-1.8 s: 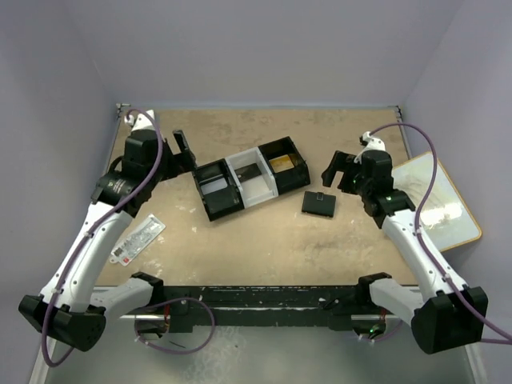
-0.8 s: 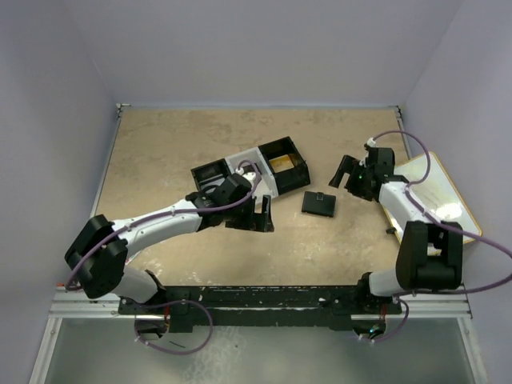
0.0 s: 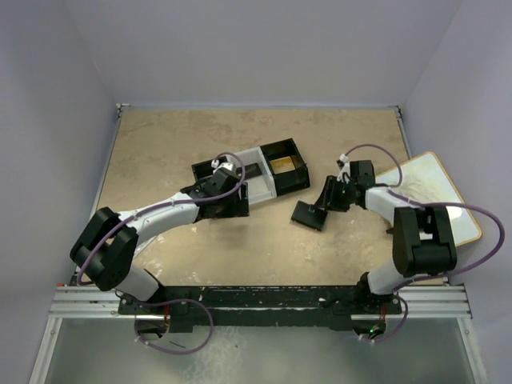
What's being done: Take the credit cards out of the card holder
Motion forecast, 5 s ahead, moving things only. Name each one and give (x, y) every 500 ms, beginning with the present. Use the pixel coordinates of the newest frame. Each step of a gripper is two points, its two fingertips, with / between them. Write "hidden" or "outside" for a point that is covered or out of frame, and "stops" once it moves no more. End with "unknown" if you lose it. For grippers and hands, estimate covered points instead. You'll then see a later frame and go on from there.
black card holder: (309, 215) (298, 231) (287, 247) (289, 246) (297, 235) (291, 235) (268, 243) (256, 248) stops
left gripper: (247, 214)/(245, 184) (254, 222)/(249, 191) (260, 230)/(254, 197) (273, 243)/(268, 211) (273, 234)/(266, 202) (255, 223)/(245, 197) (231, 219)/(219, 196) (216, 219)/(200, 194) (231, 221)/(220, 200) (236, 219)/(226, 196) (238, 219)/(227, 195)
right gripper: (316, 206)/(324, 210) (306, 225)/(315, 228) (295, 243)/(306, 246) (296, 245)/(304, 249) (303, 233)/(308, 237) (297, 231)/(301, 239) (258, 236)/(266, 253) (242, 223)/(248, 251) (292, 176)/(297, 191) (299, 152)/(302, 171) (301, 145)/(303, 165)

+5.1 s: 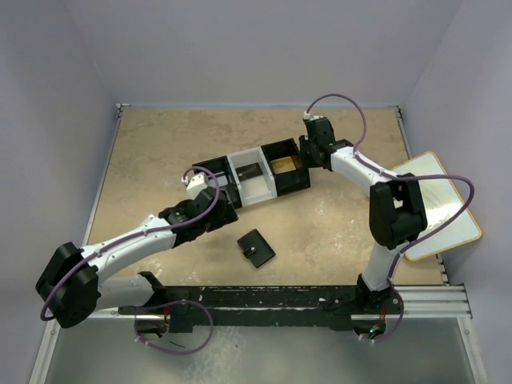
left gripper: (238, 219)/(227, 195) (238, 219)/(227, 195) (243, 225)/(236, 203) (254, 237)/(252, 219) (265, 249)/(268, 235) (264, 250)/(270, 239) (260, 251)/(264, 242) (255, 254)/(257, 246) (255, 254)/(256, 246) (253, 254)/(254, 247) (249, 254)/(250, 248)
right gripper: (301, 145)/(303, 165) (308, 149)/(310, 170) (306, 169)/(309, 186) (295, 202)/(303, 214) (284, 236)/(297, 242) (278, 242)/(292, 247) (270, 249)/(283, 254) (268, 243)/(278, 248) stops

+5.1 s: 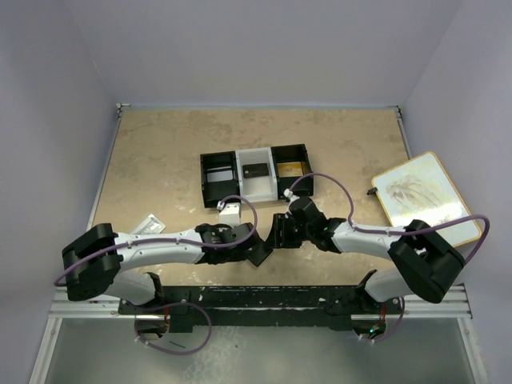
black card holder: (255, 248) (254, 248) (250, 248) (257, 246) (267, 245) (263, 246) (260, 246) stops
left gripper: (248, 254)/(248, 249) (247, 254)/(247, 249) (244, 252)/(244, 246) (250, 244)/(249, 239) (256, 238)/(256, 233) (247, 246)/(246, 240) (240, 250)/(240, 244) (237, 252)/(237, 247) stops
right gripper: (266, 242)/(277, 247) (263, 240)/(274, 245) (258, 237)/(269, 241) (261, 233)/(273, 238) (265, 229)/(280, 235) (262, 233)/(278, 238) (259, 236)/(275, 240) (255, 234)/(272, 238) (253, 230)/(271, 235) (254, 233)/(271, 237) (253, 234)/(266, 238)

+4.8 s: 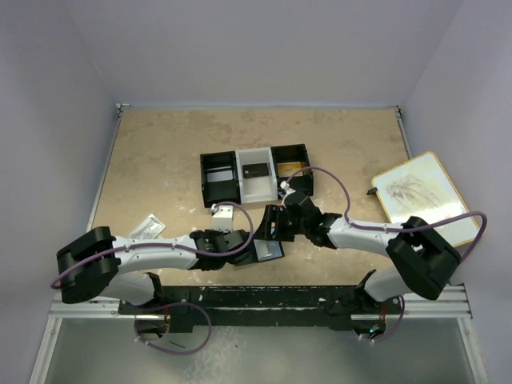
left gripper: (237, 254)/(236, 249) (238, 254)/(237, 249) (238, 254)/(237, 249) (238, 254)/(238, 249) (238, 254)/(238, 249) (237, 253)/(236, 248) (236, 253)/(235, 247) (232, 257)/(231, 251) (228, 257)/(228, 251) (225, 254)/(226, 248) (230, 253)/(231, 246)
right gripper: (254, 237)/(270, 240) (250, 230)/(262, 235) (253, 232)/(268, 236) (255, 235)/(270, 238) (249, 239)/(264, 241) (246, 237)/(261, 240) (243, 236)/(258, 239) (239, 237)/(256, 240) (238, 244)/(255, 245) stops

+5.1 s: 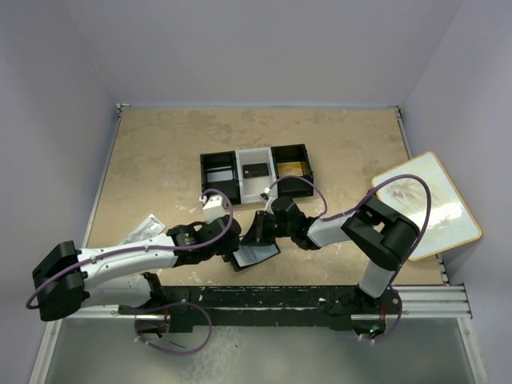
right gripper: (242, 243)/(258, 244) (243, 243)/(259, 244) (253, 238)/(267, 240) (258, 236)/(271, 239) (258, 235)/(271, 239) (258, 236)/(271, 239) (258, 238)/(270, 239) (260, 237)/(272, 239) (257, 240)/(270, 242) (255, 239)/(269, 241) (252, 238)/(266, 240)

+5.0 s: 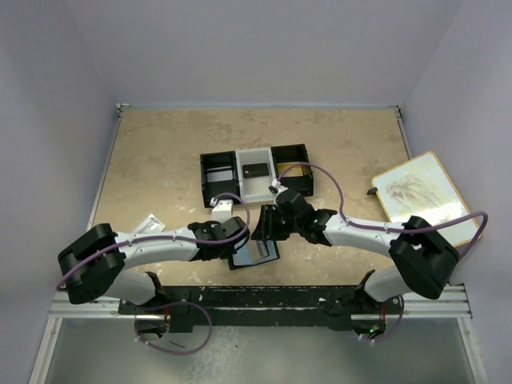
left gripper: (236, 254)/(237, 246) (236, 254)/(237, 246) (236, 252)/(237, 245) (230, 247)/(232, 240) (233, 236)/(234, 230) (242, 243)/(246, 238) (242, 250)/(247, 245) (243, 260)/(248, 254) (247, 262)/(250, 253) (247, 259)/(249, 251) (242, 254)/(245, 245)
right gripper: (251, 238)/(266, 240) (254, 237)/(266, 238) (248, 242)/(261, 243) (240, 251)/(251, 250) (250, 257)/(260, 257) (257, 259)/(269, 260) (272, 264)/(285, 267) (270, 244)/(280, 249) (249, 218)/(256, 222) (249, 227)/(260, 231) (250, 241)/(263, 246)

